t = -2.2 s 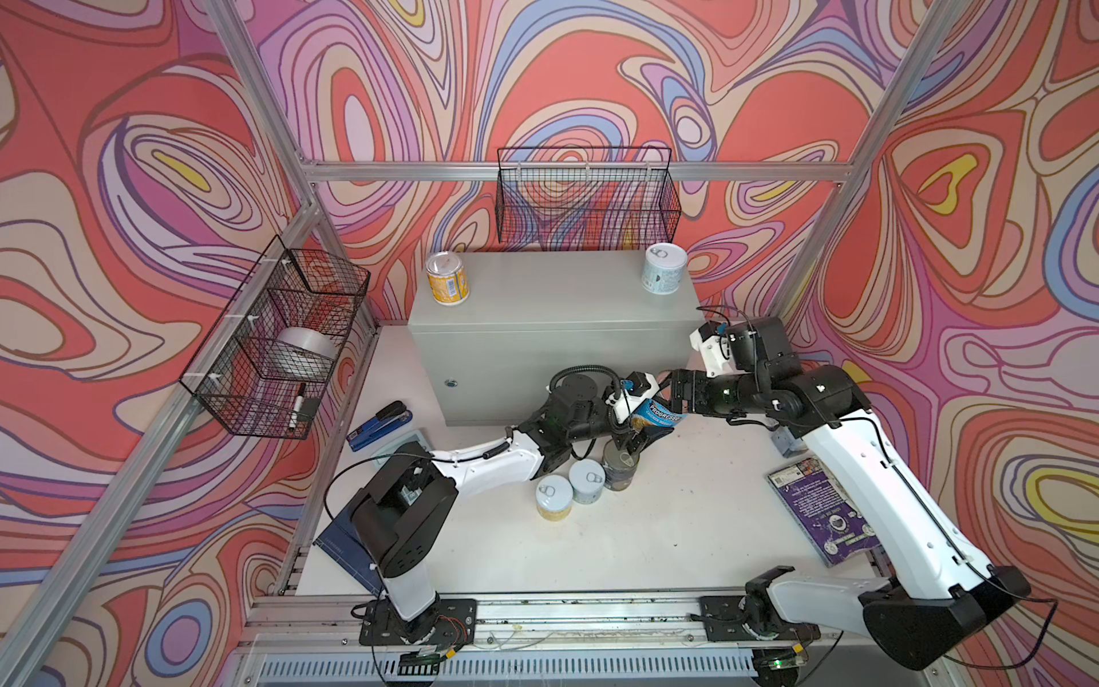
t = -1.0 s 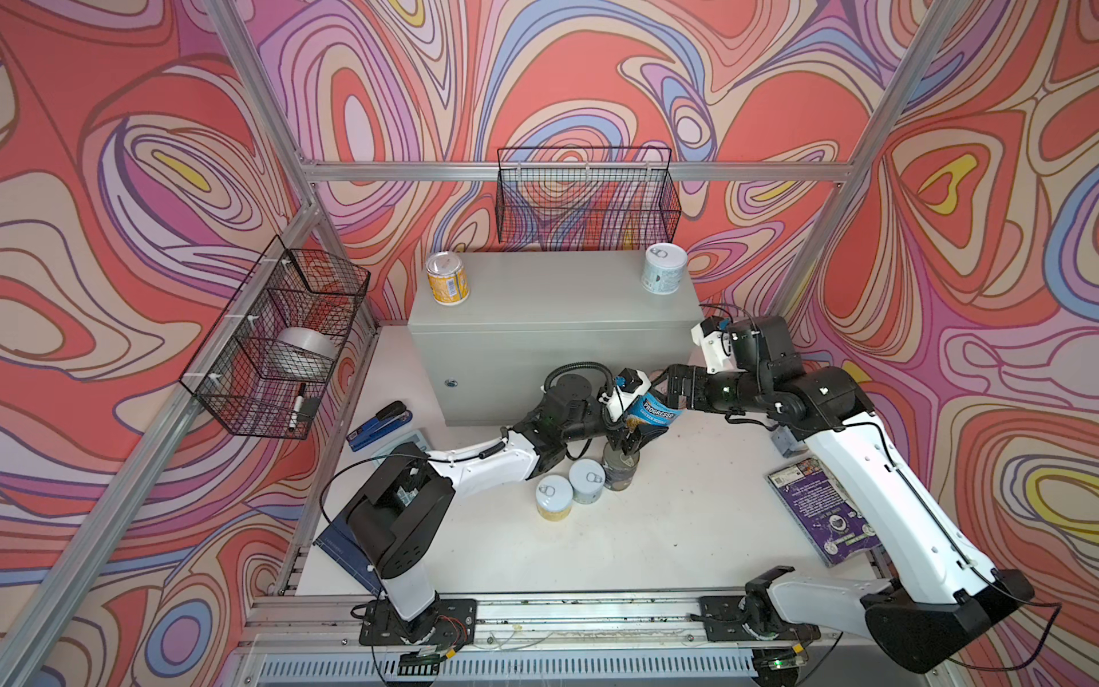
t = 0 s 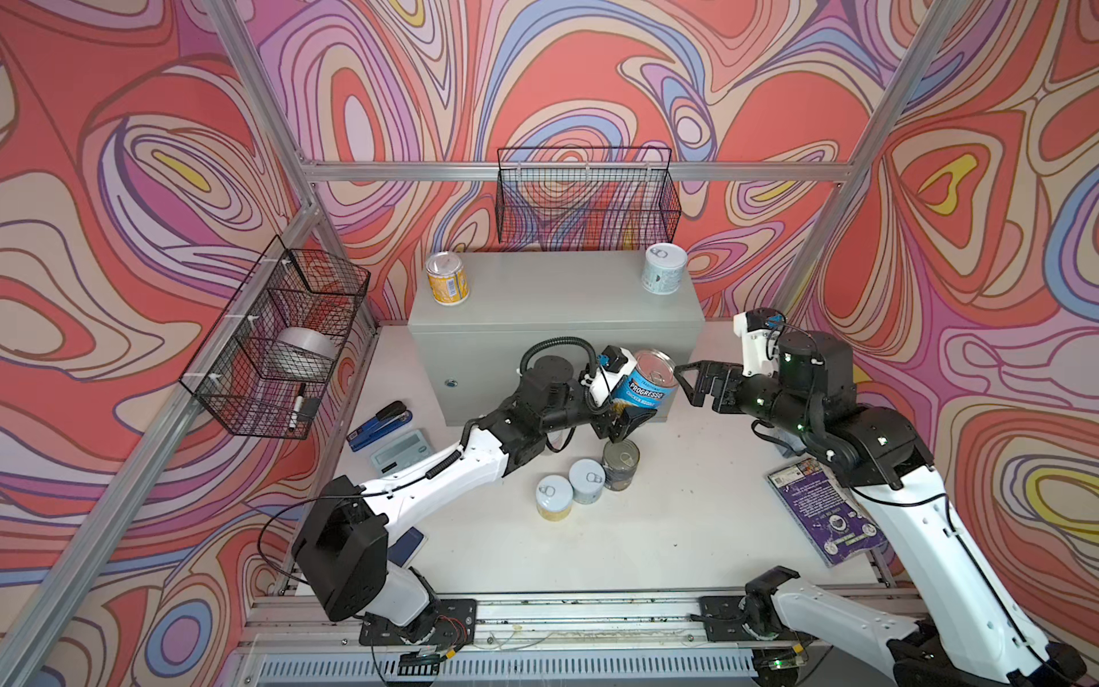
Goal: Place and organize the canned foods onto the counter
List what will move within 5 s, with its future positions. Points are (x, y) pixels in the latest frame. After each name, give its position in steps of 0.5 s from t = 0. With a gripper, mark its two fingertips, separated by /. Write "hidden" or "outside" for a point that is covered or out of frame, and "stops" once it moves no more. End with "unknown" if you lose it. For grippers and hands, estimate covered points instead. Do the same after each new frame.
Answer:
large blue soup can: (644, 383) (644, 339) (633, 303) (620, 277) (606, 269) (595, 273) stops
robot's left gripper: (630, 376)/(654, 410) (624, 333)/(654, 368) (604, 297)/(642, 328) (593, 271)/(635, 293) (578, 265)/(621, 280) (572, 274)/(616, 282) (567, 279)/(618, 289) (564, 286)/(615, 299) (548, 288)/(602, 299) (557, 281)/(609, 293) (578, 296)/(631, 314)
robot's right gripper: (676, 370)/(719, 373) (670, 374)/(709, 377) (694, 384)/(732, 384) (699, 398)/(738, 397) (700, 407)/(743, 405) (702, 410)/(745, 408) (704, 410)/(747, 409) (701, 411)/(744, 410) (700, 412)/(742, 412) (704, 417)/(747, 417) (702, 420)/(747, 422)

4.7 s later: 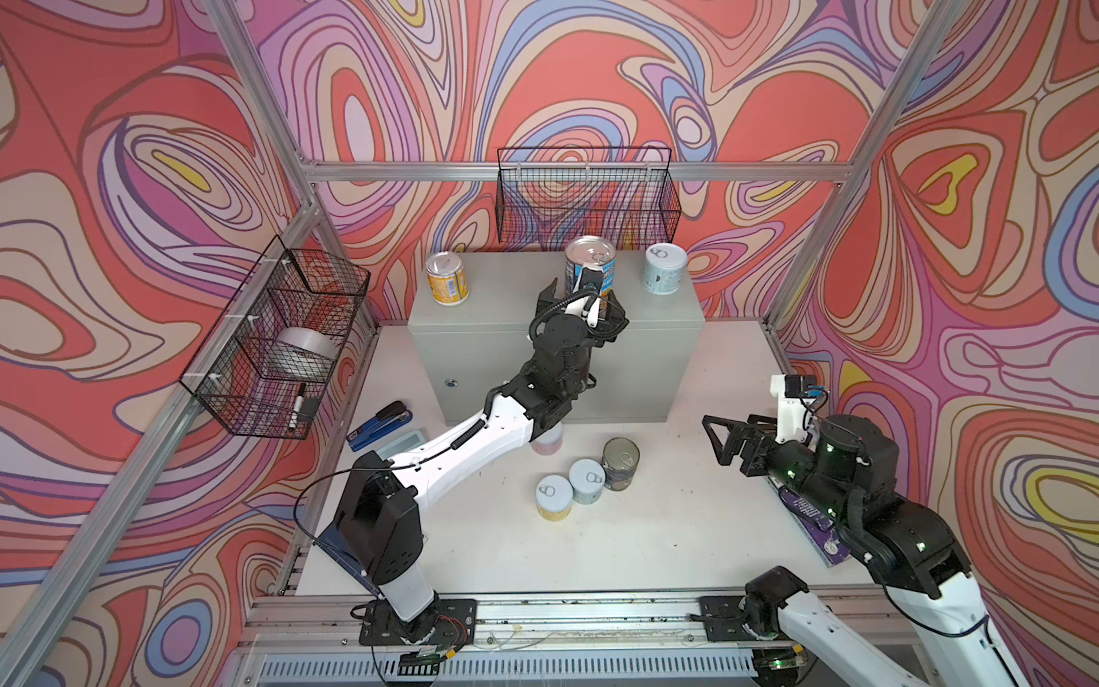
robot's left gripper: (558, 279)/(610, 291) (571, 308)/(626, 326) (505, 368)/(561, 380) (481, 405)/(535, 417) (475, 421)/(528, 434) (470, 432)/(522, 445) (468, 435)/(520, 448) (465, 440)/(516, 455) (494, 448)/(540, 470) (517, 454)/(559, 480) (546, 460)/(585, 487)
robot's right gripper: (704, 419)/(748, 418) (694, 421)/(739, 425) (659, 446)/(695, 455) (633, 443)/(668, 450) (604, 464)/(642, 463) (600, 457)/(637, 454) (604, 463)/(636, 457) (605, 463)/(636, 457) (610, 462)/(642, 457) (614, 447)/(647, 442) (616, 444)/(648, 439)

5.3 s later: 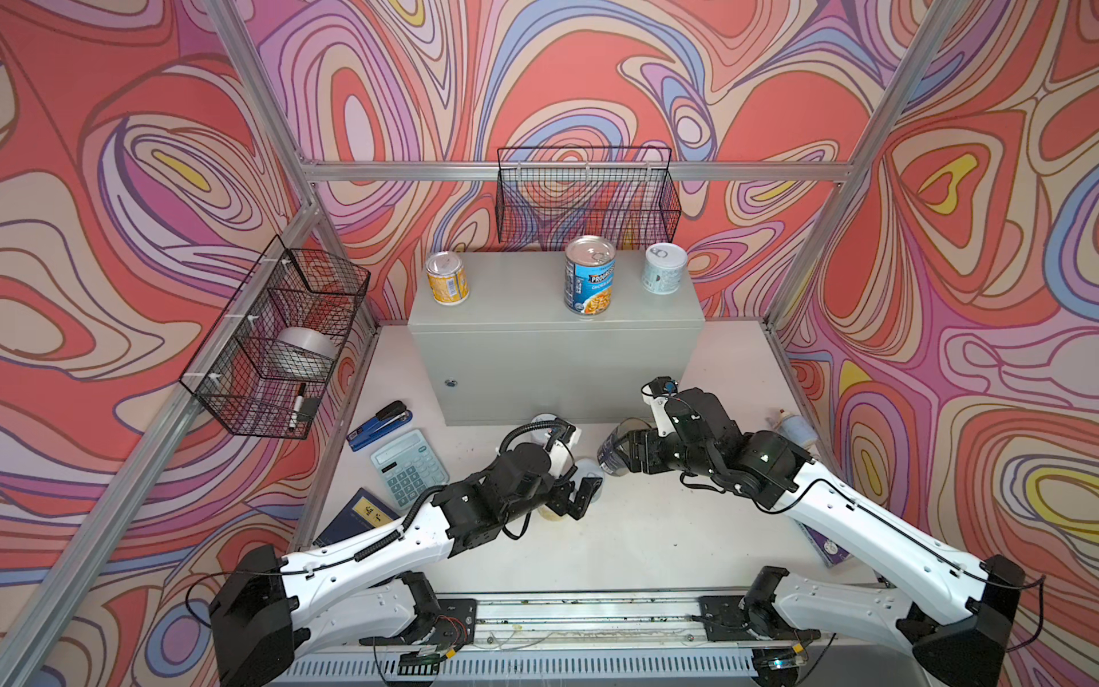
dark navy can: (623, 447) (620, 450) (620, 452) (620, 452) (620, 452) (620, 452) (620, 450) (615, 451) (610, 452) (605, 446) (597, 407)
robot's left gripper: (562, 454)/(600, 481) (587, 449)/(622, 482) (605, 440)/(634, 473) (610, 441)/(634, 471) (610, 439)/(635, 470) (610, 436)/(636, 466) (610, 433)/(637, 462) (611, 435)/(638, 462) (599, 435)/(626, 461) (596, 433)/(623, 459) (576, 412)/(607, 436)
robot's right gripper: (615, 445)/(646, 441) (609, 449)/(638, 447) (609, 450)/(638, 447) (611, 449)/(640, 446) (612, 448)/(641, 445) (613, 445)/(642, 442) (613, 442)/(643, 439) (614, 441)/(645, 438) (618, 440)/(654, 437) (622, 435)/(659, 432) (648, 428)/(689, 429)

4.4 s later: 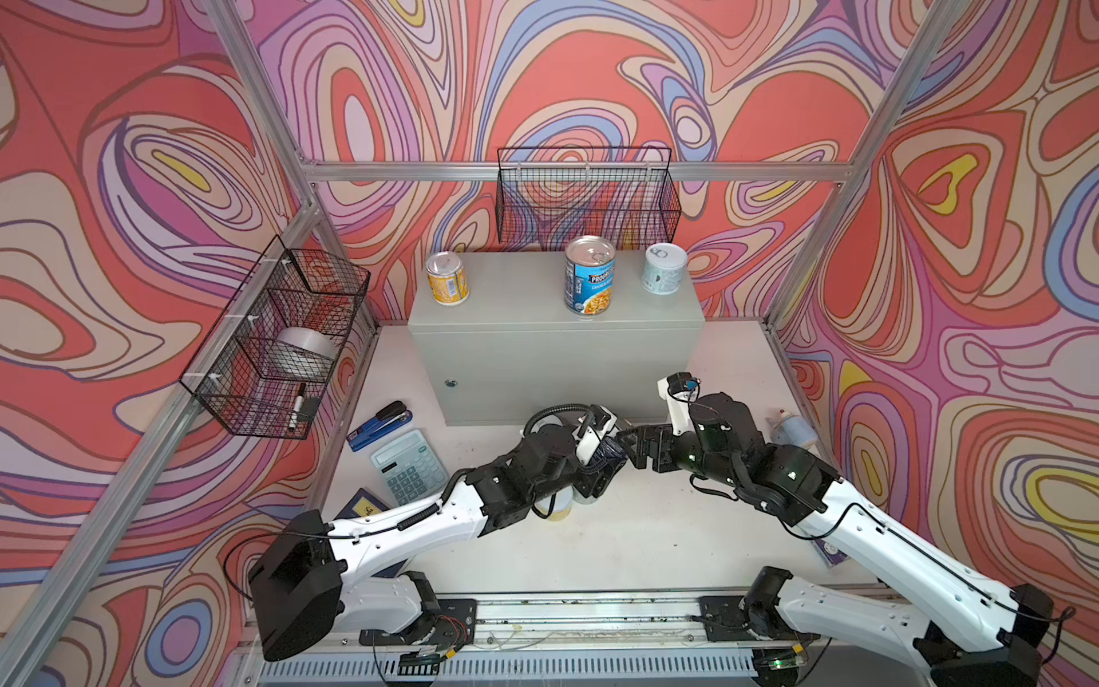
dark navy can: (606, 453) (599, 415) (590, 375) (567, 329) (543, 287) (549, 280) (548, 282) (539, 283) (532, 282) stops
robot's left gripper: (597, 434)/(624, 459) (583, 419)/(613, 445) (569, 365)/(606, 391) (538, 318)/(582, 339) (515, 282)/(558, 295) (528, 273)/(568, 285) (528, 279)/(568, 287) (517, 282)/(558, 288) stops
robot's right gripper: (618, 436)/(654, 432) (645, 428)/(686, 428) (639, 441)/(674, 436) (636, 440)/(669, 431) (643, 444)/(675, 433) (647, 448)/(680, 437) stops

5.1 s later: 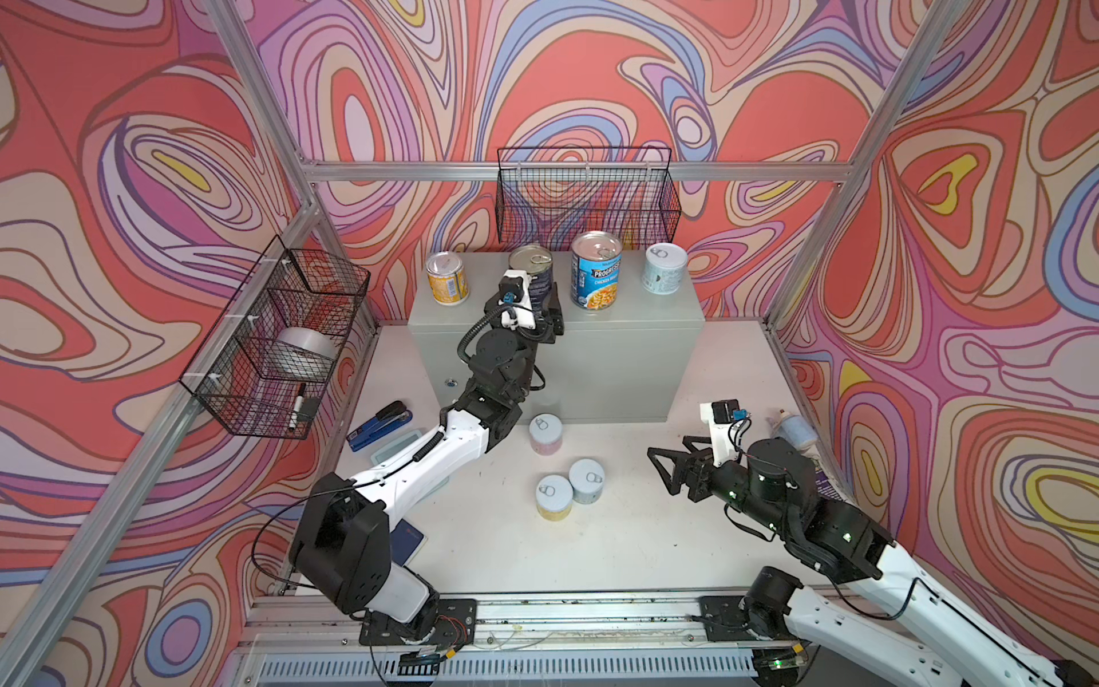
small pale blue can: (586, 481) (586, 481) (586, 481) (586, 481) (586, 481) (586, 481) (584, 479) (582, 477) (580, 472) (578, 465) (578, 459)
robot's left gripper: (513, 281)/(557, 285) (511, 290)/(563, 297) (501, 295)/(555, 305) (489, 318)/(545, 329) (438, 387)/(494, 390) (430, 412)/(485, 414) (434, 415)/(489, 418) (442, 399)/(497, 403) (440, 408)/(495, 412) (442, 414)/(495, 418) (441, 419)/(495, 423)
robot's right gripper: (649, 451)/(683, 440) (648, 451)/(681, 440) (630, 451)/(662, 439) (623, 446)/(655, 437) (605, 464)/(638, 459) (579, 487)/(610, 480) (577, 495)/(602, 490) (574, 493)/(600, 487) (567, 482)/(597, 476) (560, 466)/(593, 460) (556, 460)/(588, 455)

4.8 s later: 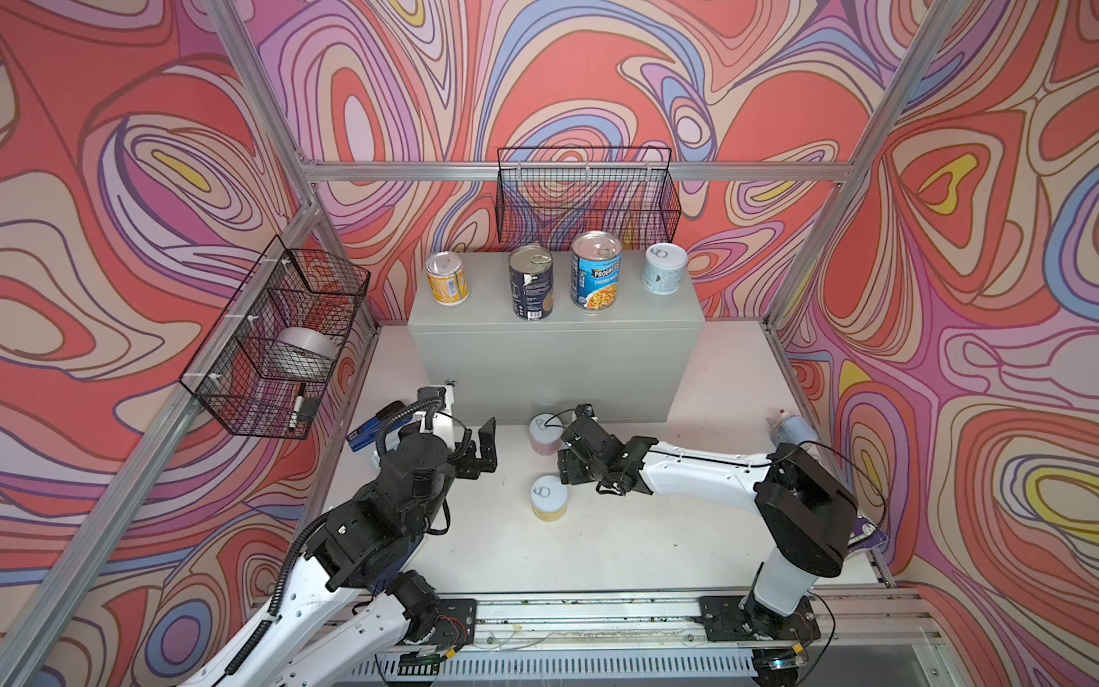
small pale blue can: (577, 462) (580, 454) (583, 446) (586, 440) (590, 442) (592, 444) (592, 444) (591, 445) (601, 400) (613, 363) (627, 325)
robot's left gripper: (440, 417)/(494, 421) (447, 408)/(501, 411) (448, 417)/(501, 421) (445, 420)/(498, 424) (471, 369)/(515, 362) (468, 373)/(501, 367) (410, 408)/(455, 392) (386, 424)/(441, 403) (408, 424)/(464, 411) (417, 419)/(473, 409) (414, 415)/(471, 406)
robot's right gripper: (560, 464)/(592, 458) (555, 458)/(587, 453) (568, 454)/(600, 449) (570, 439)/(603, 434) (577, 445)/(610, 441) (581, 449)/(614, 446) (577, 445)/(609, 442) (577, 449)/(609, 447) (585, 402)/(620, 401) (597, 366)/(635, 364) (613, 324)/(653, 323)

